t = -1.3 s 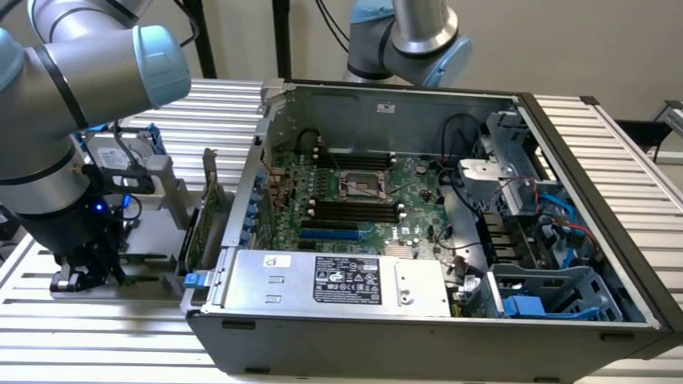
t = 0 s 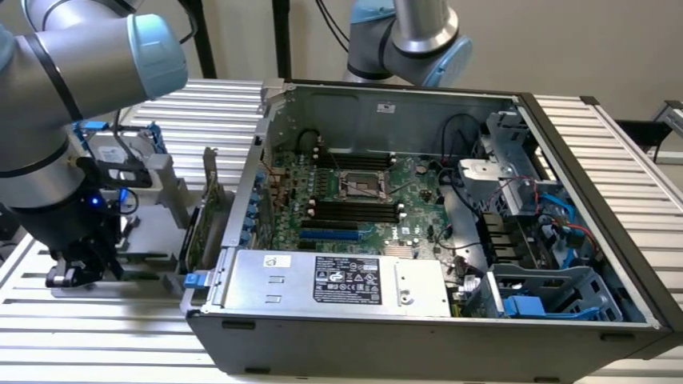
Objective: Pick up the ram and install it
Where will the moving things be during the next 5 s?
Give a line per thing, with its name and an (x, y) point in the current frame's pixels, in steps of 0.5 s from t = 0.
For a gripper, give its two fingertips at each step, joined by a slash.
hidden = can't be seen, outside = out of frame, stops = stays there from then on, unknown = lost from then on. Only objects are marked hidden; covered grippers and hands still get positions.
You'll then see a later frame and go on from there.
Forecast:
green RAM stick: (107, 274) (100, 266) (94, 258) (87, 250) (87, 239) (92, 227) (100, 215) (110, 201) (123, 187) (140, 174) (158, 164)
gripper: (114, 275)/(113, 277) (107, 267)/(106, 269) (100, 258)/(99, 260) (95, 247)/(94, 250) (93, 237)/(92, 239) (98, 225)/(96, 227) (108, 213)/(107, 215) (121, 199)/(120, 201) (136, 184)/(135, 187) (151, 169)/(150, 171) (172, 159)/(171, 162)

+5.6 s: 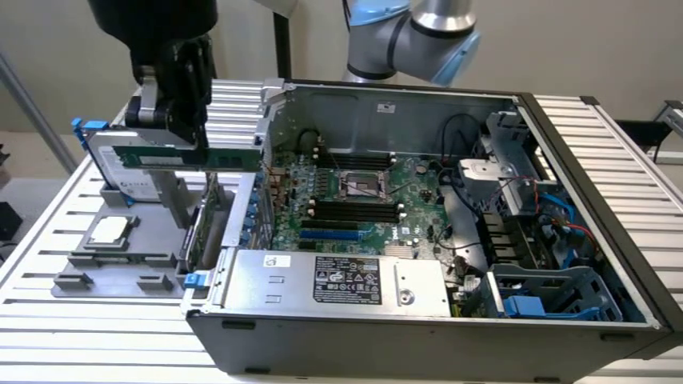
green RAM stick: (187, 159) (212, 158) (238, 157) (263, 157) (287, 158) (312, 159) (325, 154) (338, 149) (347, 147) (354, 145) (357, 146)
gripper: (201, 155)/(200, 157) (225, 154)/(225, 157) (250, 154)/(249, 156) (273, 154)/(273, 156) (297, 155)/(297, 157) (320, 156)/(320, 158) (336, 153)/(336, 155) (345, 148)/(346, 150) (354, 144)/(355, 146) (360, 143)/(360, 145) (365, 145)/(365, 146)

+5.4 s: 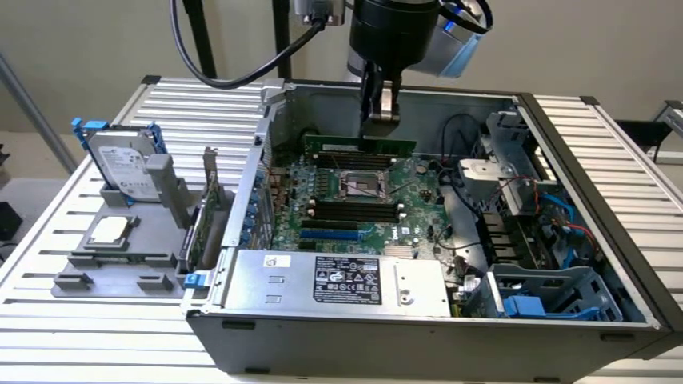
gripper: (366, 144)/(366, 146) (366, 144)/(366, 146) (366, 144)/(366, 146) (366, 144)/(366, 146) (366, 145)/(366, 146) (365, 149)/(366, 151) (365, 153)/(365, 155) (364, 155)/(364, 156) stops

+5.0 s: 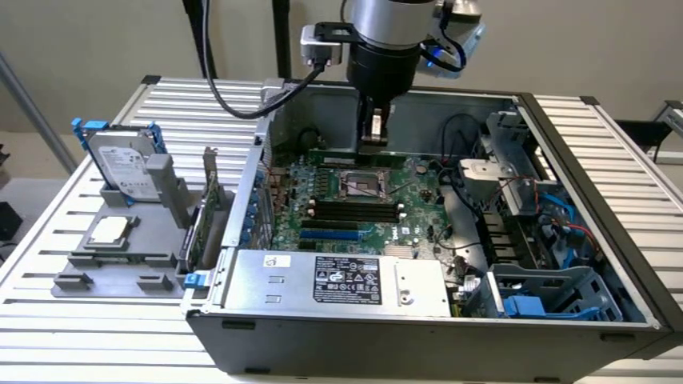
green RAM stick: (357, 160) (356, 164) (356, 167) (356, 173) (356, 178) (356, 182) (356, 187) (356, 193) (356, 198) (355, 202) (355, 204)
gripper: (361, 159)/(361, 160) (361, 163)/(361, 165) (360, 168)/(360, 169) (360, 172)/(361, 174) (361, 177)/(361, 178) (361, 181)/(361, 183) (360, 186)/(360, 188) (360, 191)/(360, 193) (360, 196)/(360, 198) (360, 201)/(360, 202) (361, 204)/(361, 205)

